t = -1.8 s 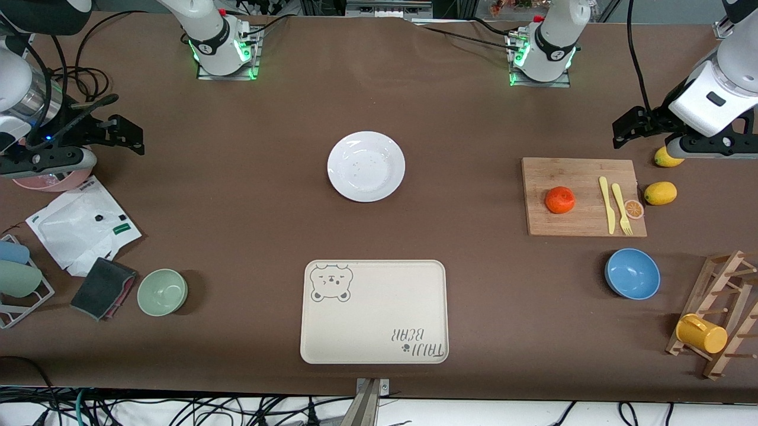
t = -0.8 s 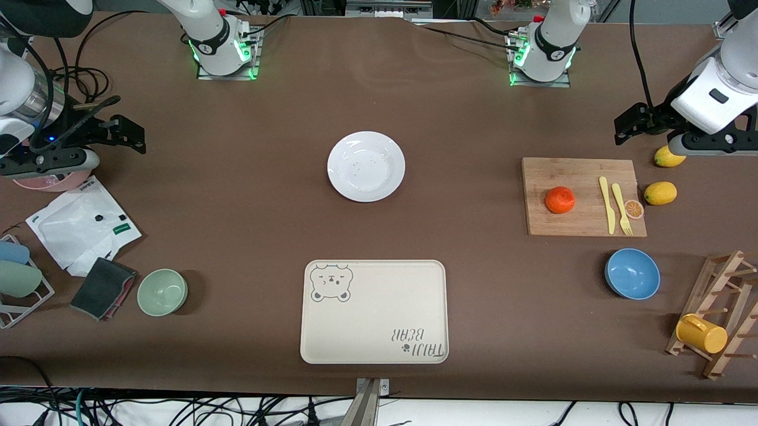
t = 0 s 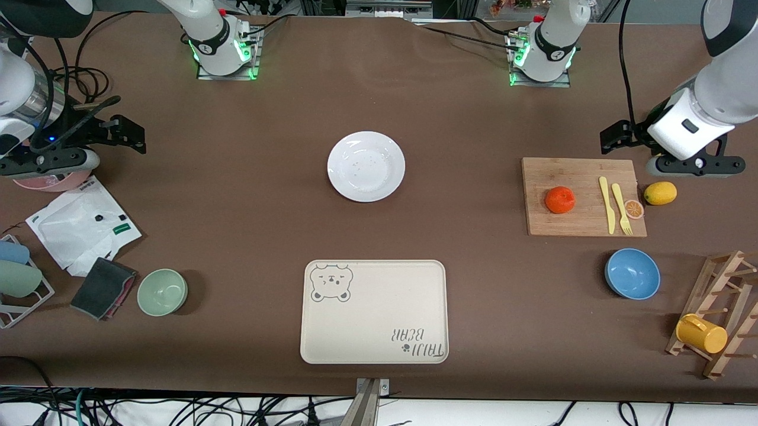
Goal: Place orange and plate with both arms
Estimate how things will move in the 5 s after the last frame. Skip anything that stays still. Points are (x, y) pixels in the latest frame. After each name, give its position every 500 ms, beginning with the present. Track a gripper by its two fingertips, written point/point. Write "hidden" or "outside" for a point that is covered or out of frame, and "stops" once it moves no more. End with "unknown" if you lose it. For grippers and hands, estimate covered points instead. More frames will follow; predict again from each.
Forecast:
orange: (560, 200) (560, 200) (560, 200) (560, 200) (560, 200) (560, 200) (561, 202) (521, 189) hidden hidden hidden
robot's left gripper: (604, 149)/(650, 150) (591, 171)/(634, 172) (562, 204)/(598, 206) (550, 202)/(582, 204) (544, 200)/(575, 202) (545, 200)/(570, 202) (549, 201)/(576, 204) (503, 187)/(533, 186) (418, 166)/(445, 157) (369, 165)/(393, 154) (357, 161)/(379, 149)

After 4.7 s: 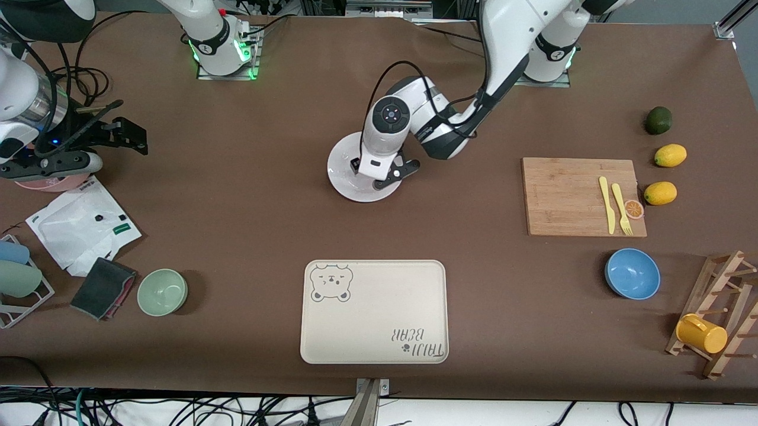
robot's left gripper: (362, 166)/(385, 155) (356, 161)/(377, 150) (357, 177)/(384, 165) (382, 182)/(414, 170) (456, 188)/(493, 181) (536, 170)/(582, 172) (590, 150)/(639, 154) (595, 146)/(641, 151) (600, 148)/(646, 153) stops
robot's right gripper: (98, 157)/(144, 151) (98, 157)/(144, 151) (99, 157)/(144, 151) (105, 159)/(150, 153) (131, 165)/(173, 156) (177, 174)/(211, 165) (233, 189)/(258, 182) (281, 188)/(300, 177) (302, 184)/(317, 173) (321, 184)/(337, 173) (329, 183)/(340, 175)

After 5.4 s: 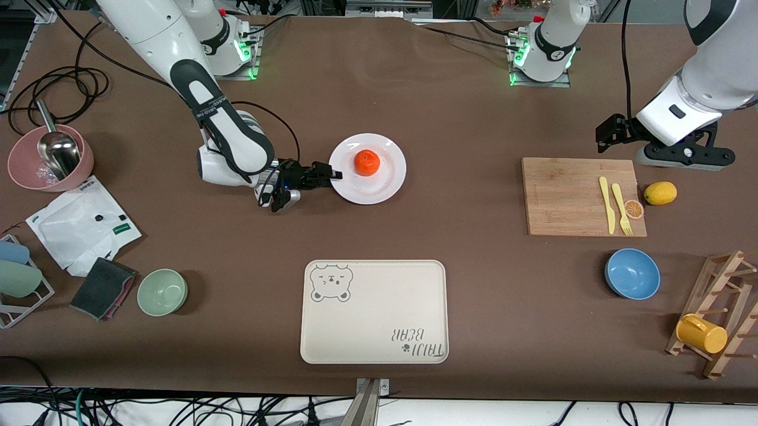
orange: (367, 162) (368, 162) (369, 162) (370, 162) (372, 172) (375, 210) (377, 249) (376, 265) (376, 282) stops
white plate: (367, 168) (368, 168) (369, 168) (370, 168) (371, 177) (373, 216) (374, 253) (374, 270) (373, 287) stops
robot's right gripper: (332, 182)/(342, 175) (336, 179)/(343, 173) (340, 177)/(345, 173) (342, 176)/(343, 175) (343, 177)/(344, 176) (345, 201)/(345, 201) (342, 253)/(343, 253) (341, 288)/(341, 288) (343, 288)/(343, 288) (340, 289)/(342, 289) (333, 293)/(342, 292)

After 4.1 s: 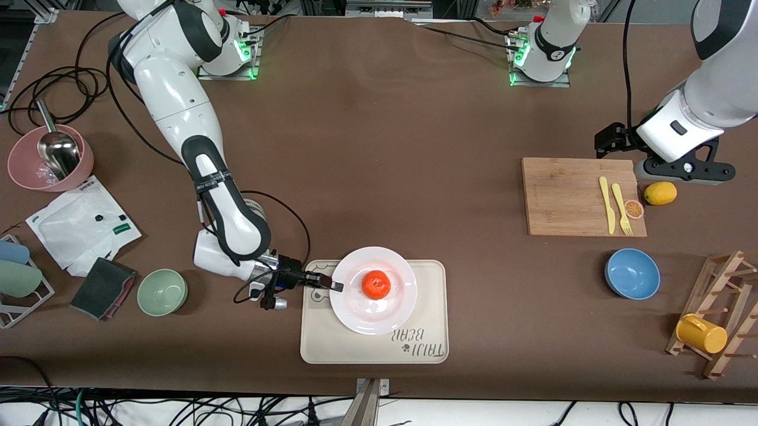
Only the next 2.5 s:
robot's right gripper: (342, 287)/(343, 287) (339, 290)/(343, 289) (332, 292)/(342, 291) (323, 274)/(335, 271) (277, 243)/(292, 237) (199, 194)/(225, 185)

